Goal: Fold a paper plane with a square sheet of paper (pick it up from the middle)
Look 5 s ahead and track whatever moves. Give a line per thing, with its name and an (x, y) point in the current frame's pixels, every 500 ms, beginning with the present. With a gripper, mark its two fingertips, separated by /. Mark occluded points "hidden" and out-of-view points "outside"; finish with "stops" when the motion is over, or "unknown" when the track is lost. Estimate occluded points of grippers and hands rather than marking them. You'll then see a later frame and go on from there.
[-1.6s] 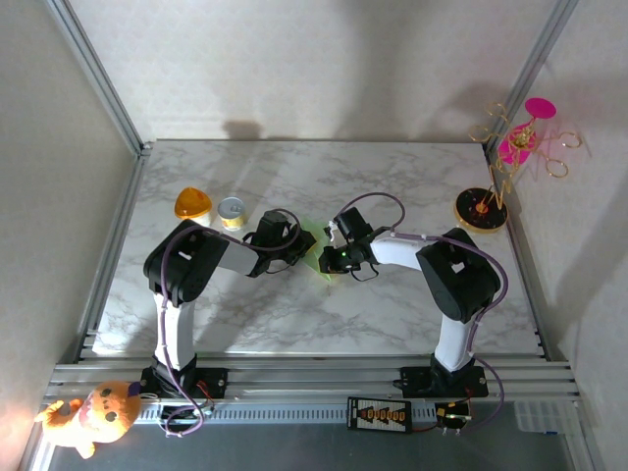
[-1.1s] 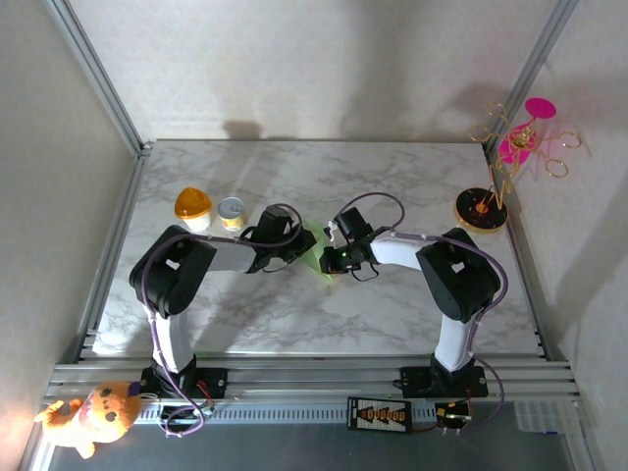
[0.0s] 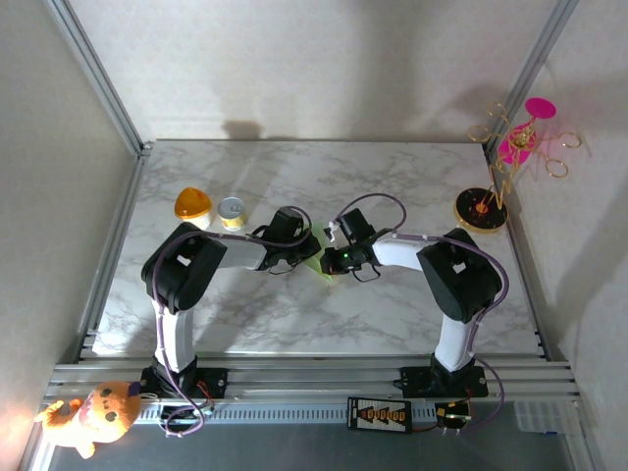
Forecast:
robot's right gripper: (323, 270)/(324, 270) (323, 236)/(325, 235) (321, 259)/(321, 259) (323, 269)/(324, 269) (333, 282)/(333, 282) (322, 264)/(323, 264) (328, 273)/(328, 273) (332, 279)/(332, 279) (332, 280)/(333, 280) (332, 281)/(332, 281) (322, 265)/(323, 265)

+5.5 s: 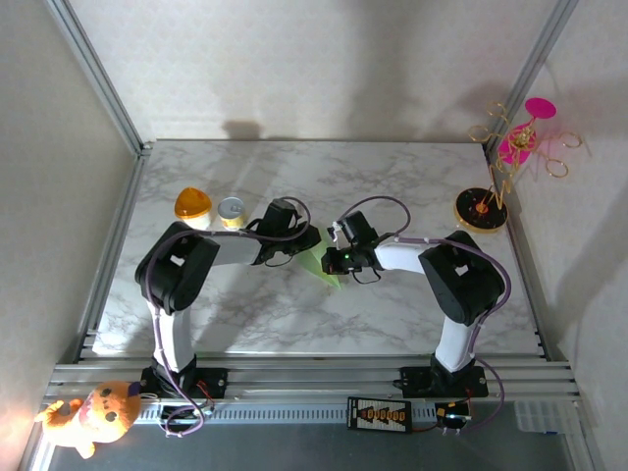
robot's left gripper: (317, 239)/(320, 238) (323, 244)/(325, 243) (321, 249)/(322, 249) (312, 238)/(315, 237) (295, 218)/(297, 217) (299, 208)/(304, 206) (308, 235)/(310, 234) (307, 235)/(308, 235) (307, 234)/(308, 234) (307, 234)/(307, 234) (307, 231)/(312, 229)
robot's right gripper: (324, 268)/(324, 268) (324, 268)/(324, 268) (325, 269)/(325, 269) (326, 272)/(327, 272) (326, 272)/(326, 272) (322, 267)/(322, 267) (322, 267)/(322, 267) (321, 264)/(321, 264) (315, 255)/(315, 255) (333, 281)/(333, 281) (335, 268)/(341, 268)

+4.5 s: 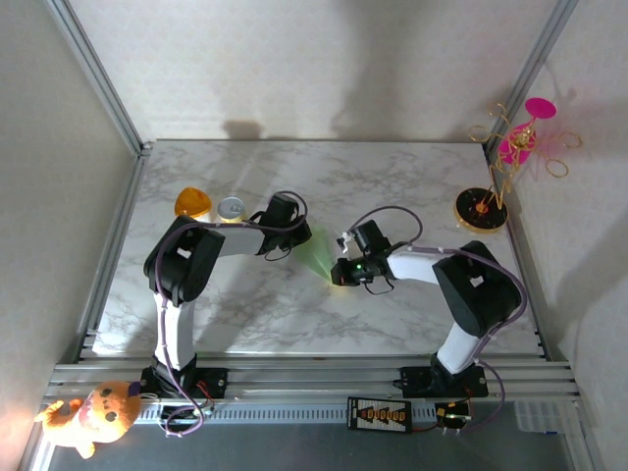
light green folded paper: (315, 252) (315, 251) (314, 250) (314, 246) (313, 241) (311, 223) (308, 217) (306, 214) (292, 210) (276, 211) (287, 230)
robot's left gripper: (307, 234)/(307, 234) (307, 232)/(312, 229) (287, 234)/(296, 225) (286, 240)/(295, 230) (281, 238)/(290, 227) (300, 229)/(306, 218) (307, 219)/(311, 214) (310, 211)/(311, 210) (301, 204)/(302, 204) (287, 210)/(288, 210) (288, 232)/(293, 234)
robot's right gripper: (332, 281)/(333, 281) (335, 269)/(341, 269) (326, 244)/(333, 245) (319, 242)/(324, 243) (320, 233)/(320, 233) (318, 209)/(318, 209) (315, 208)/(315, 208) (316, 205)/(317, 207) (352, 194)/(362, 200) (378, 195)/(397, 204) (385, 201)/(403, 210)

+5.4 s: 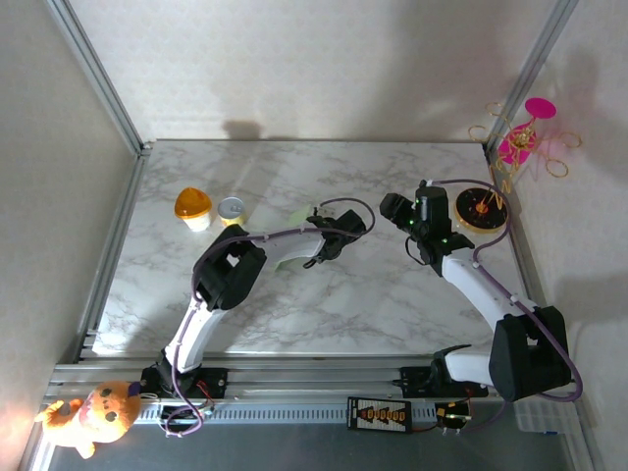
light green folded paper: (297, 236) (294, 240) (299, 240) (305, 242) (327, 249) (328, 249) (328, 249) (329, 248) (333, 245) (342, 246) (345, 247)
robot's left gripper: (306, 238)/(317, 241) (320, 242)/(333, 241) (288, 242)/(293, 240) (294, 246)/(299, 245) (317, 253)/(321, 253) (317, 253)/(321, 253) (317, 253)/(321, 253) (318, 253)/(321, 252) (309, 245)/(322, 244) (319, 253)/(335, 264) (324, 255)/(336, 268)
robot's right gripper: (388, 201)/(406, 212) (385, 203)/(403, 214) (364, 214)/(379, 223) (351, 223)/(365, 233) (343, 243)/(352, 253) (334, 255)/(342, 264) (331, 255)/(336, 261) (333, 255)/(335, 258) (339, 255)/(339, 255) (345, 253)/(345, 253) (344, 254)/(344, 254)

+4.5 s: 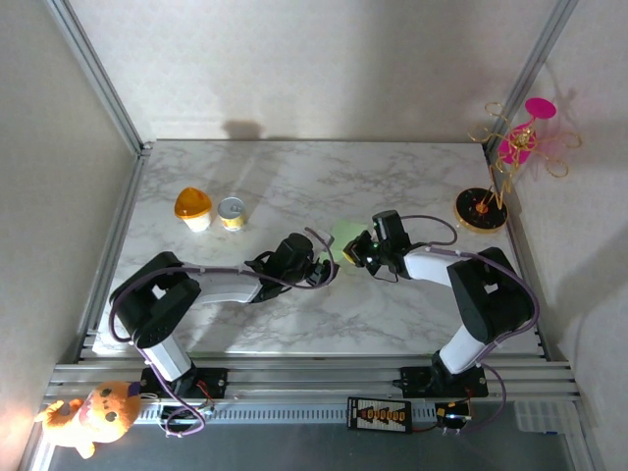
robot's left gripper: (319, 254)/(335, 264) (324, 255)/(336, 268) (326, 256)/(335, 266) (329, 261)/(332, 264) (332, 265)/(333, 266) (334, 269)/(334, 269) (334, 270)/(334, 270) (333, 268)/(333, 269) stops
robot's right gripper: (345, 253)/(345, 253) (344, 254)/(344, 254) (344, 253)/(344, 254) (342, 249)/(346, 256) (348, 240)/(359, 258) (358, 234)/(371, 253) (359, 237)/(373, 255) (345, 249)/(360, 267) (345, 249)/(357, 266) (350, 257)/(351, 258) (350, 257)/(351, 258)

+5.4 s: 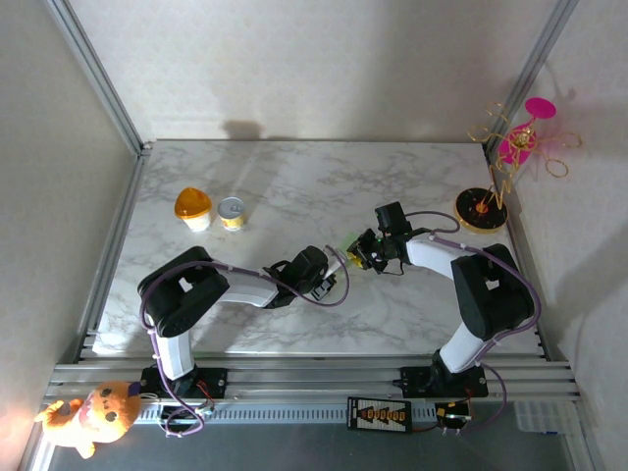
robot's right gripper: (349, 255)/(352, 259) (354, 239)/(369, 258) (369, 234)/(385, 253) (369, 234)/(385, 253) (369, 234)/(385, 253) (354, 244)/(369, 262) (352, 254)/(358, 261) (354, 254)/(355, 256) (353, 255)/(354, 256) (350, 245)/(366, 263) (369, 234)/(388, 255)

